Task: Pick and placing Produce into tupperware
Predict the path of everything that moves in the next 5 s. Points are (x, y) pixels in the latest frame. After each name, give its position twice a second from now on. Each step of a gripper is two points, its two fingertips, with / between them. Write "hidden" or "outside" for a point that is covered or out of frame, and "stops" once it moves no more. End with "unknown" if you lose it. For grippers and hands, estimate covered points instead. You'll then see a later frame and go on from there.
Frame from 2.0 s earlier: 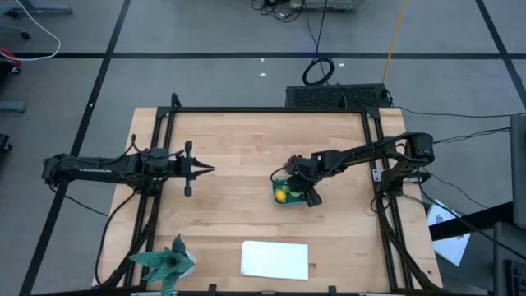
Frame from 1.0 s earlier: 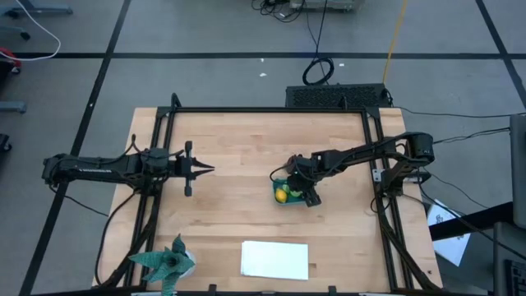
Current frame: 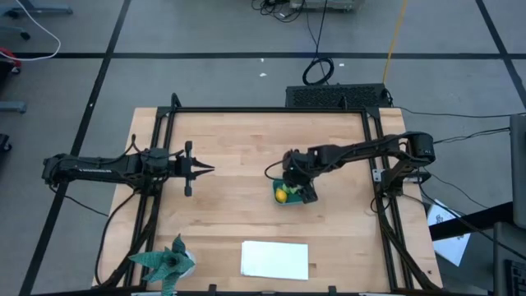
robot's left gripper: (214, 168)/(214, 170) (214, 168)/(214, 170) (214, 168)/(214, 170) (214, 168)/(214, 170) (214, 168)/(214, 170) (214, 168)/(214, 170) (214, 168)/(214, 170) (214, 168)/(214, 170) (215, 165)/(215, 167) (214, 158)/(215, 160) (213, 138)/(214, 140)
robot's right gripper: (293, 192)/(289, 180) (292, 188)/(291, 184) (293, 187)/(293, 187) (288, 184)/(288, 184) (288, 178)/(288, 178) (297, 168)/(297, 168) (306, 167)/(306, 167) (314, 165)/(314, 165) (317, 161)/(317, 161) stops

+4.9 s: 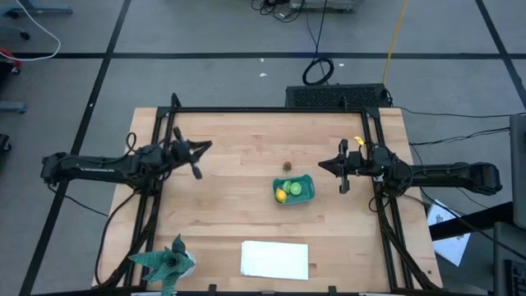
robot's left gripper: (212, 142)/(213, 144) (234, 134)/(234, 136) (252, 128)/(253, 129) (269, 119)/(269, 121) (277, 117)/(277, 118) (288, 123)/(288, 124) (286, 129)/(285, 131) (288, 135)/(287, 137) (296, 136)/(288, 149) (294, 155)/(281, 166) (293, 154)/(280, 163)

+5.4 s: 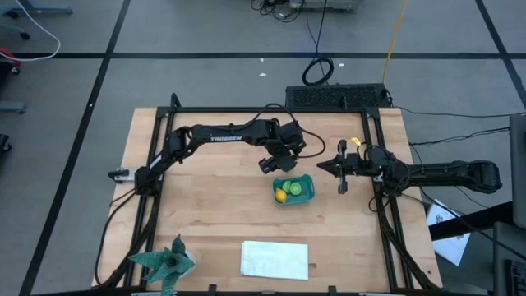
robot's left gripper: (297, 159)/(284, 168) (296, 159)/(284, 168) (298, 159)/(286, 169) (295, 162)/(283, 172) (293, 163)/(281, 173) (293, 166)/(282, 176) (291, 168)/(284, 175) (292, 167)/(288, 171) stops

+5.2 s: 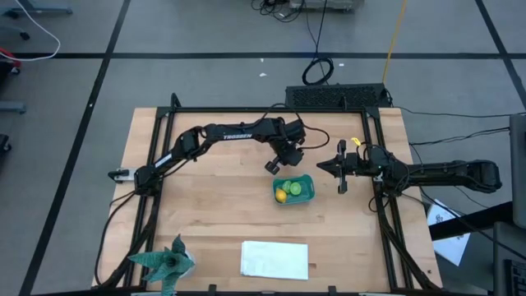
red strawberry: hidden hidden hidden hidden (288, 166) (283, 160) (279, 155) (281, 160) (284, 166) (287, 171) (293, 174)
robot's left gripper: (292, 165)/(292, 165) (291, 163)/(291, 163) (291, 161)/(291, 161) (295, 164)/(295, 164) (294, 169)/(294, 169) (290, 164)/(290, 164) (284, 156)/(284, 156) (272, 149)/(272, 149) (278, 162)/(278, 162) (292, 169)/(292, 169) (302, 171)/(302, 171)

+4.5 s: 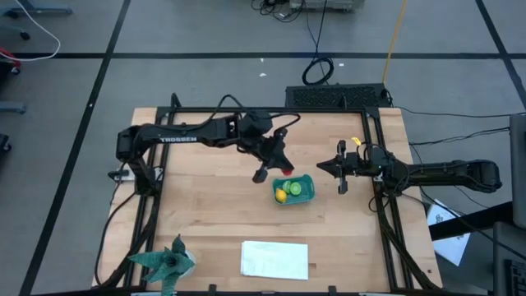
red strawberry: (287, 171) (293, 174) (300, 176) (305, 179) (306, 181) (305, 183) stops
robot's left gripper: (292, 169)/(292, 169) (302, 171)/(302, 171) (309, 171)/(309, 171) (313, 177)/(313, 177) (313, 180)/(313, 180) (310, 181)/(310, 181) stops

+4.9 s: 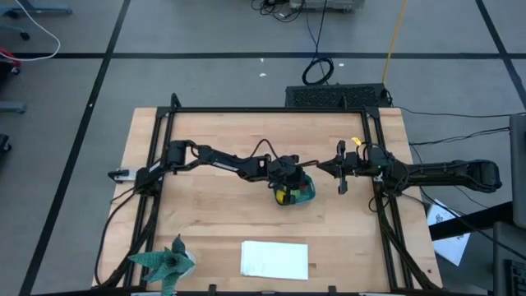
robot's left gripper: (308, 185)/(308, 185) (308, 186)/(308, 186) (307, 185)/(307, 186) (307, 183)/(306, 189) (310, 183)/(309, 188) (308, 179)/(307, 184) (299, 177)/(299, 177) (282, 159)/(282, 159) (251, 150)/(251, 150) (232, 153)/(232, 153) (227, 154)/(227, 154)

